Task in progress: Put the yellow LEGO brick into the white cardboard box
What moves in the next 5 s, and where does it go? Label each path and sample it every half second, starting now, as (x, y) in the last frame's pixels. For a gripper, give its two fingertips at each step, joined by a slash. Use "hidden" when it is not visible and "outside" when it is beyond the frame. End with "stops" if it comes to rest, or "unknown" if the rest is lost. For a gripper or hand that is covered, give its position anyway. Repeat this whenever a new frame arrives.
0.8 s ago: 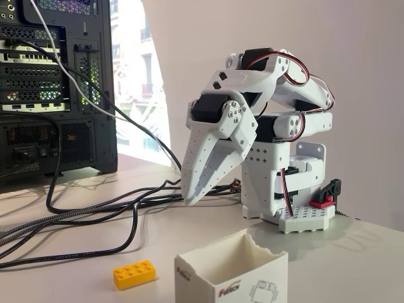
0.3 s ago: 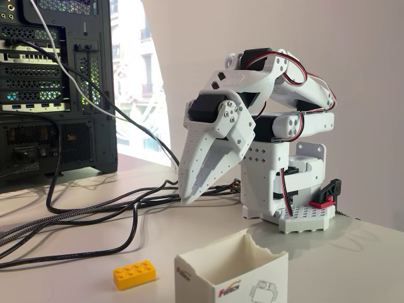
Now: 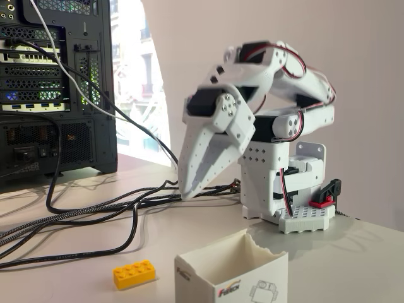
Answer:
yellow LEGO brick: (134, 275) (134, 275) (134, 275) (134, 275) (134, 275) (134, 275) (140, 277) (142, 277) (148, 249) (172, 220) (210, 209)
gripper: (183, 193)/(183, 193) (175, 176)/(175, 176) (157, 180)/(154, 179) (147, 212)/(147, 212) (149, 242)/(119, 226) (148, 276)/(122, 255) (141, 289)/(122, 272) (144, 289)/(135, 282) (150, 260)/(133, 258) (179, 226)/(161, 225) (232, 223)/(216, 221)

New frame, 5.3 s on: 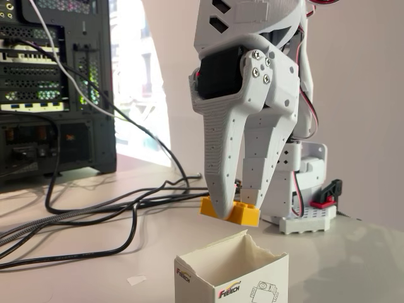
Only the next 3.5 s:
gripper: (244, 225)/(226, 223) (244, 220)/(206, 214) (212, 205)/(212, 205) (171, 204)/(171, 204) (171, 206)/(171, 206) (176, 195)/(176, 195) (175, 193)/(175, 193) (179, 195)/(179, 194)

